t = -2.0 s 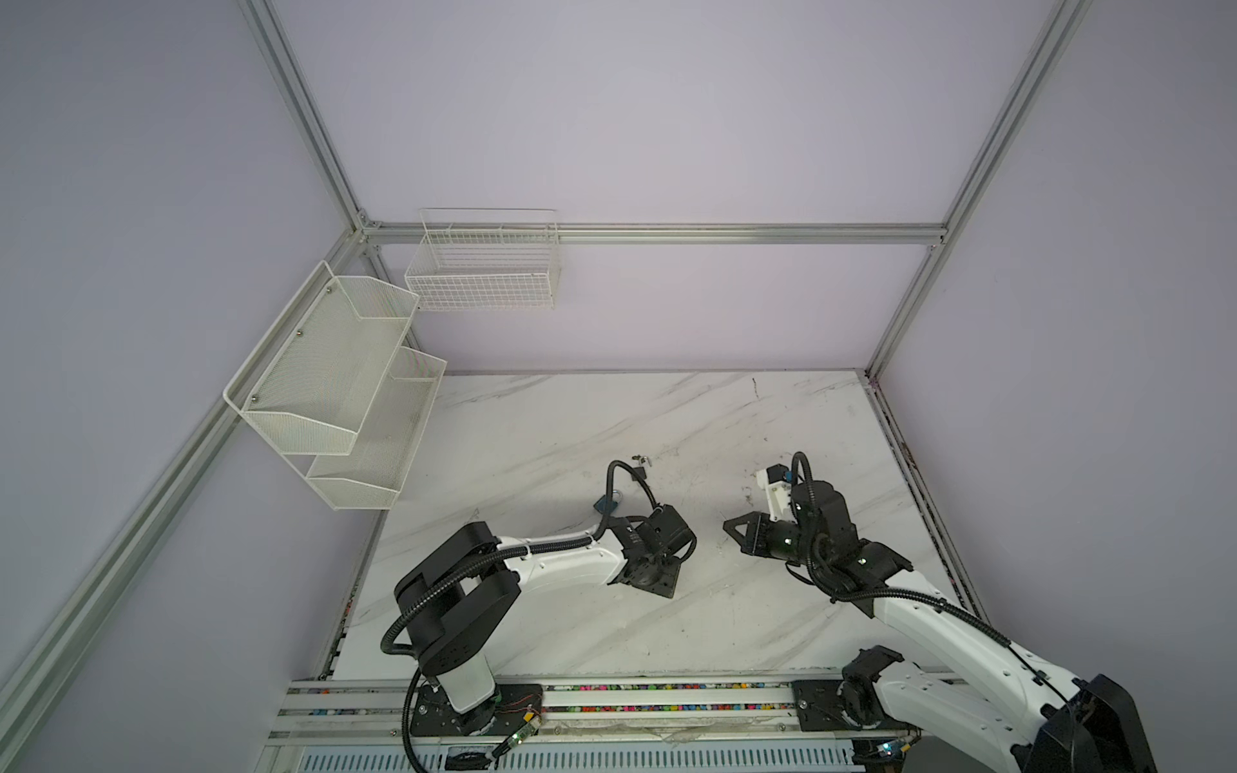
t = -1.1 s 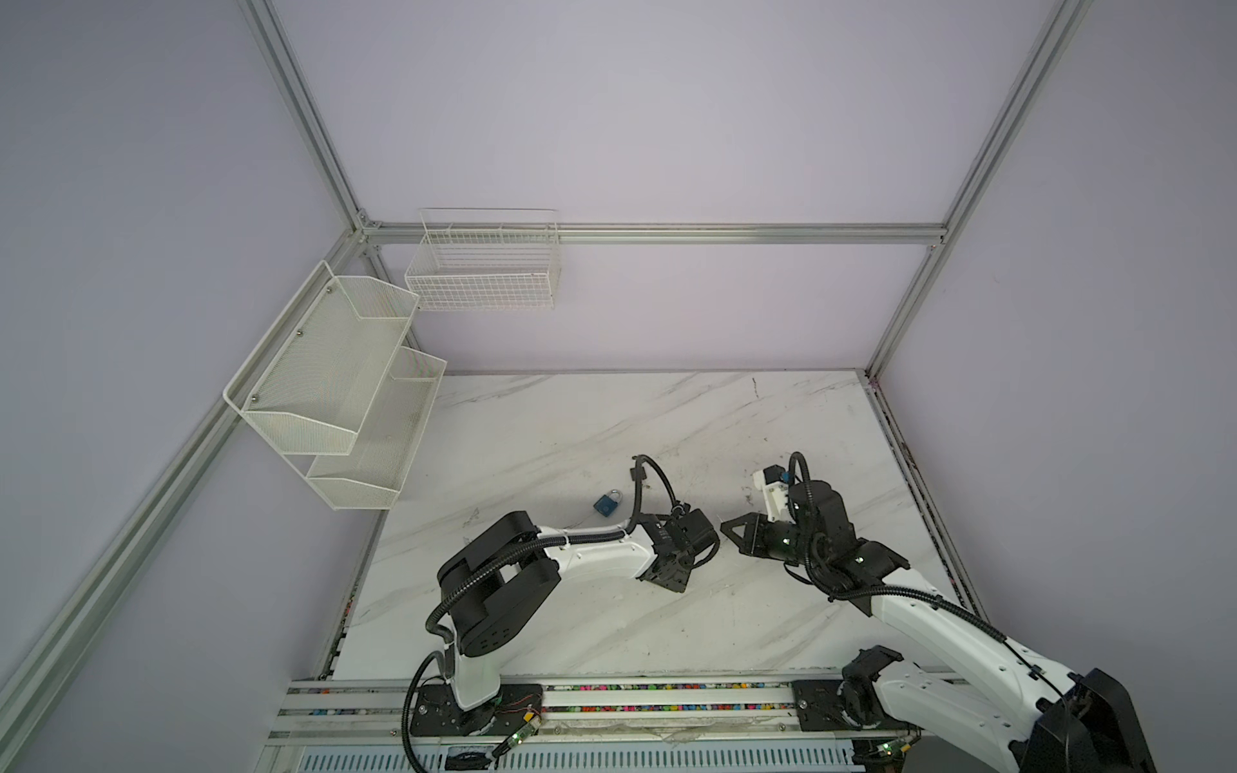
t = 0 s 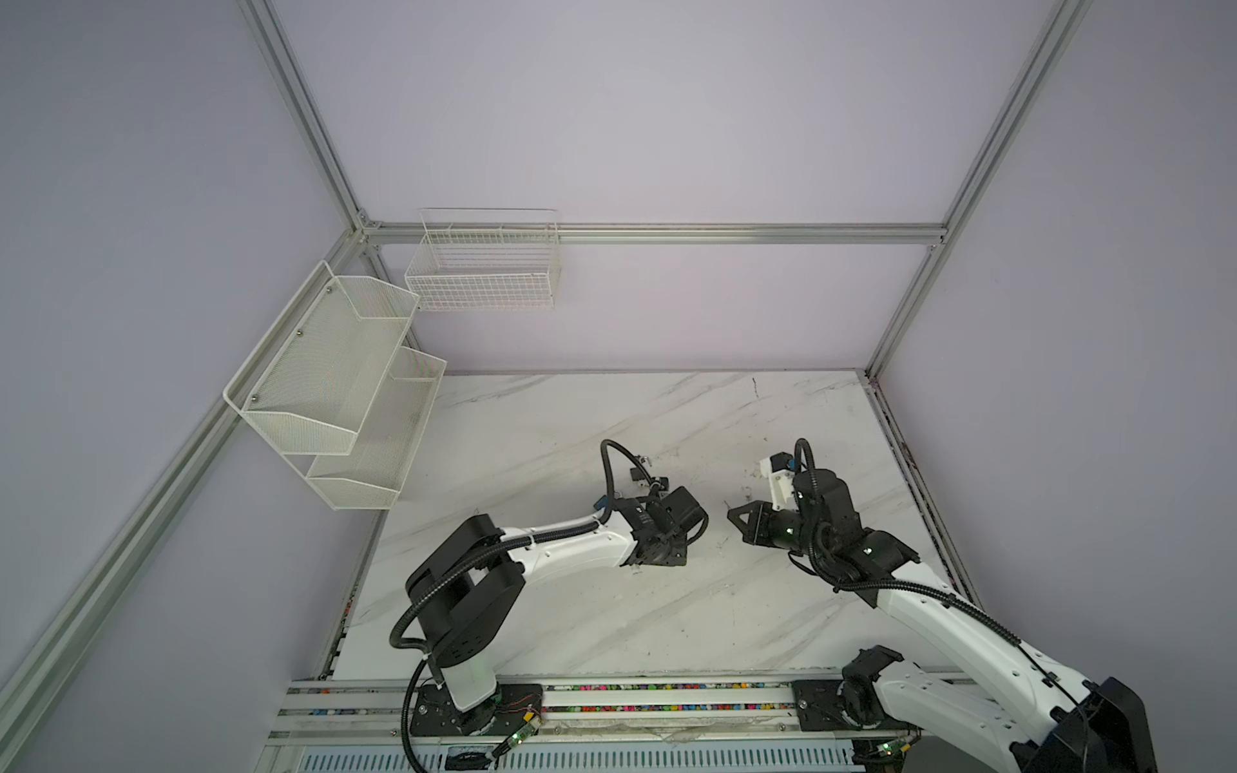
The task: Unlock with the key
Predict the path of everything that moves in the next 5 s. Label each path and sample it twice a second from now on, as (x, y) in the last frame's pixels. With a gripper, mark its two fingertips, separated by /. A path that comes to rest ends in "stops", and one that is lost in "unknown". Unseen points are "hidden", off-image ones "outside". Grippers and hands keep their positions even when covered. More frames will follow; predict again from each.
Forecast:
small silver key: (727, 508) (702, 512) (676, 505) (670, 501) (665, 498) (662, 496) (658, 495) (660, 495) (661, 492) (661, 484) (664, 480)
robot's left gripper: (658, 547)/(668, 547) (664, 495)/(672, 489) (661, 487)/(667, 480) (656, 487)/(662, 480) (655, 486)/(661, 479) (654, 486)/(660, 479) (651, 483)/(658, 477) (648, 485)/(656, 479) (652, 480)/(659, 474) (655, 480)/(662, 474) (654, 470)/(661, 465)
robot's right gripper: (729, 515)/(731, 515) (705, 521)/(707, 522) (677, 516)/(679, 516) (670, 511)/(672, 511) (666, 504)/(667, 504) (665, 503)/(667, 503) (659, 499)/(661, 499) (658, 498)/(660, 498) (658, 494)/(659, 495) (661, 492)/(663, 493) (664, 484)/(666, 484)

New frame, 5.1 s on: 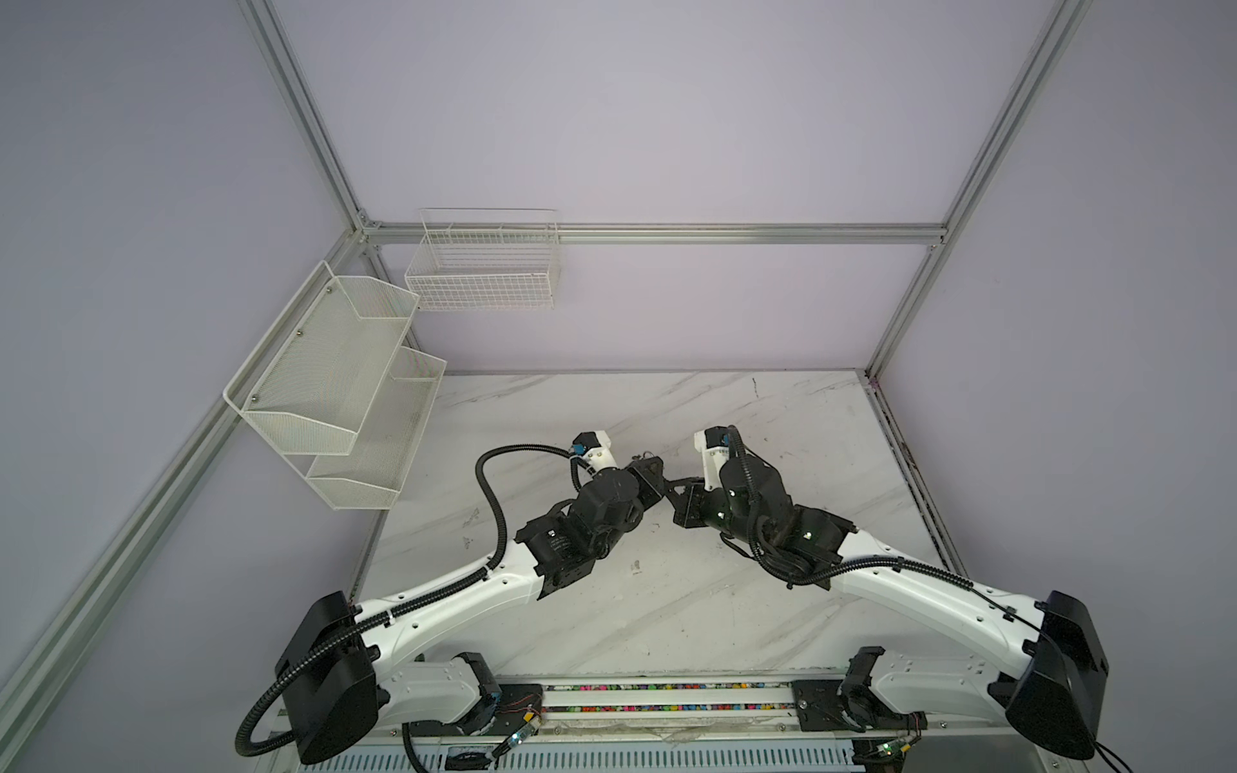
brass padlock: (657, 462) (655, 462) (641, 451) (642, 449) (647, 450) (646, 449) stops
small silver key: (665, 479) (661, 479) (648, 468) (656, 465) (669, 464) (662, 465) (656, 465) stops
robot's right gripper: (665, 484)/(667, 484) (663, 485)/(665, 485) (649, 474)/(651, 474) (650, 477)/(652, 477) (670, 474)/(672, 474) (656, 478)/(658, 478) (654, 475)/(656, 475) (654, 476)/(656, 475) (647, 475)/(649, 475) stops

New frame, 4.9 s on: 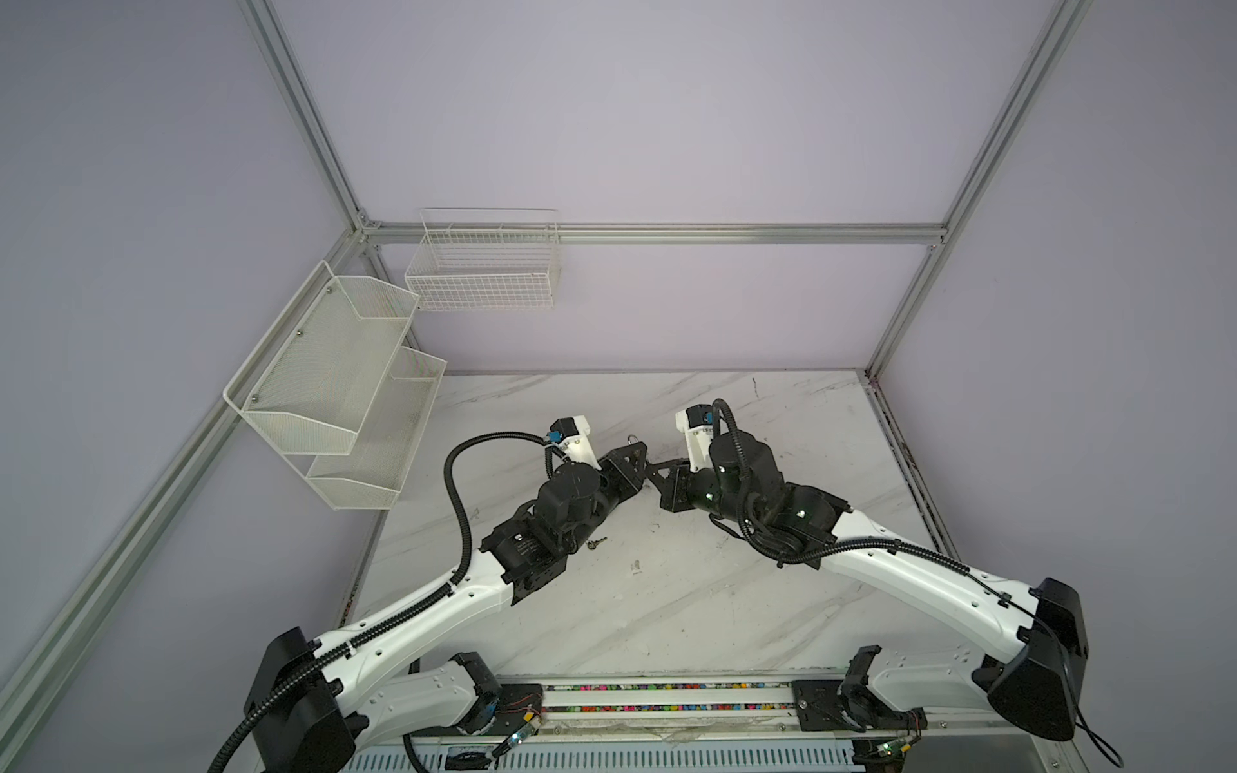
brass padlock: (638, 444) (636, 448) (632, 445) (638, 446) (638, 446) (632, 450) (625, 456) (620, 458) stops
robot's left gripper: (642, 457)/(649, 453) (639, 462)/(646, 457) (635, 457)/(642, 454) (640, 457)/(647, 454) (642, 458)/(649, 453) (632, 460)/(638, 455) (624, 466)/(630, 461) stops

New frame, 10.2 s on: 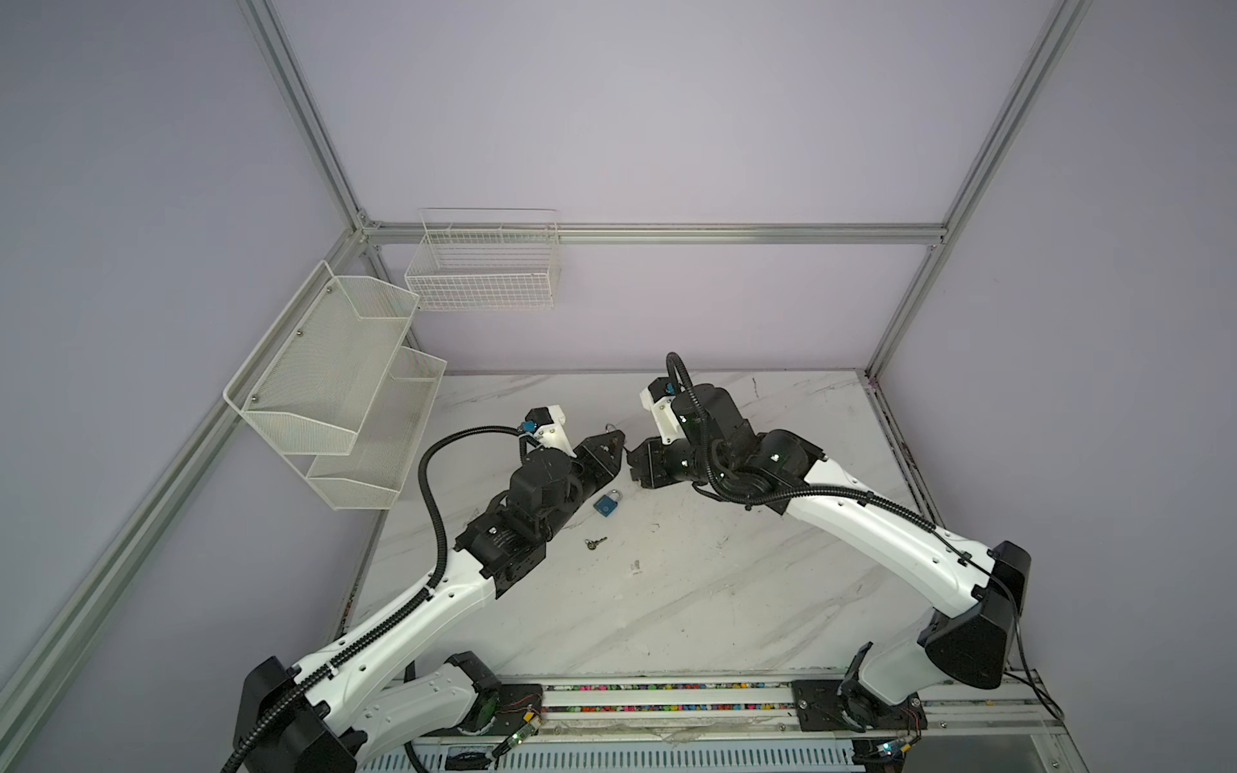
brass padlock: (617, 433) (611, 433) (606, 434) (605, 431) (612, 424) (619, 424) (629, 446) (643, 470) (654, 475) stops
small silver key: (626, 452) (622, 448) (619, 447) (615, 444) (621, 439) (627, 440) (637, 458) (644, 479) hidden (671, 475) (671, 472)
robot's left gripper: (619, 445)/(625, 440) (611, 443)/(617, 438) (610, 444)/(614, 437) (609, 443)/(614, 436) (618, 441)/(623, 436) (622, 432)/(626, 428) (624, 454)/(631, 453) (642, 475)/(650, 480) (655, 472)/(663, 479) stops
robot's right gripper: (629, 457)/(631, 456) (628, 452)/(630, 451) (617, 456)/(619, 456) (611, 451)/(613, 451) (618, 446)/(620, 445) (620, 441)/(621, 442) (654, 439)/(681, 437) (651, 453)/(688, 443) (653, 454)/(692, 441) (660, 454)/(699, 441) (669, 457)/(708, 445)

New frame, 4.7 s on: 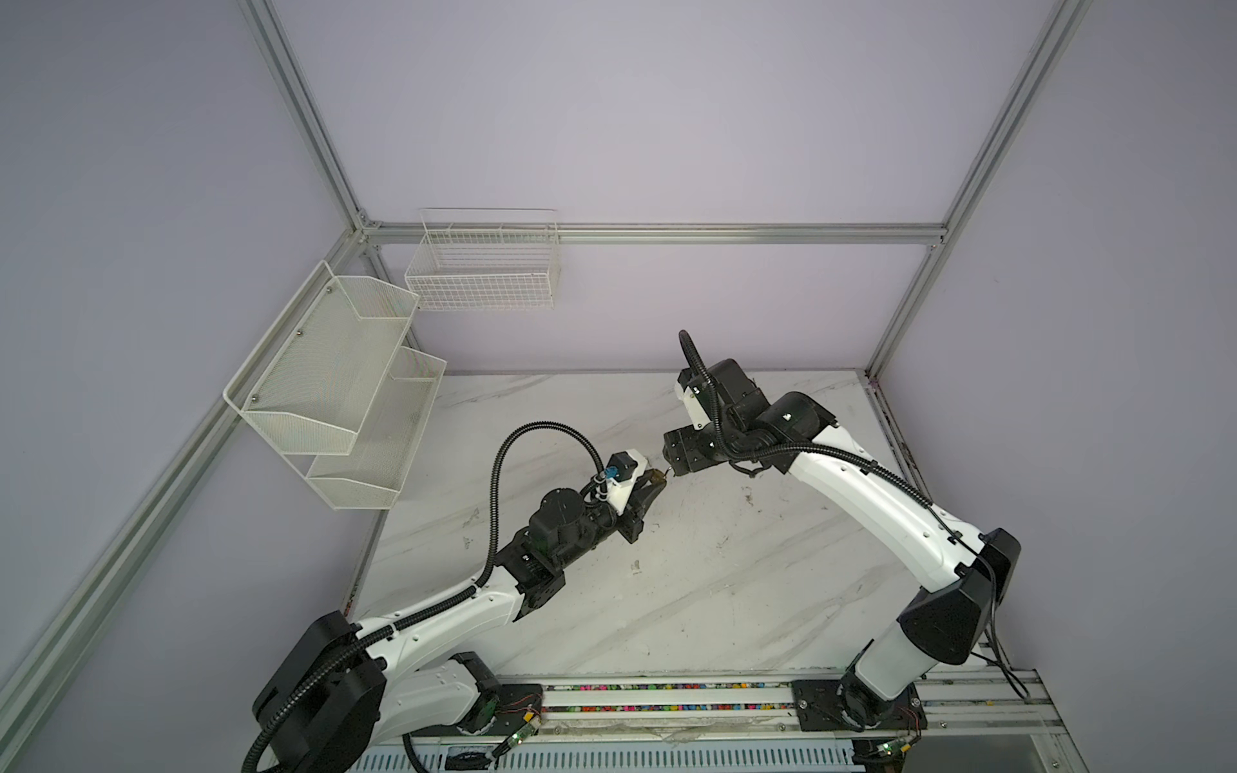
brass padlock: (655, 475) (655, 470) (677, 479) hidden (690, 493) stops
small silver key: (671, 475) (671, 470) hidden hidden (690, 506) hidden hidden hidden hidden hidden hidden
robot's left gripper: (655, 473)/(662, 481) (654, 468)/(662, 476) (667, 477)/(676, 481) (688, 489)/(697, 489) (682, 493)/(696, 493) (619, 451)/(639, 445) (526, 482)/(548, 471) (513, 496)/(533, 483) stops
robot's right gripper: (665, 455)/(704, 442) (673, 459)/(712, 446) (743, 429)/(795, 429) (754, 431)/(802, 445) (752, 431)/(799, 445) (682, 456)/(726, 462) (598, 535)/(628, 528) (581, 543)/(597, 534) (579, 545)/(588, 539) (583, 545)/(590, 540) (592, 542)/(594, 541)

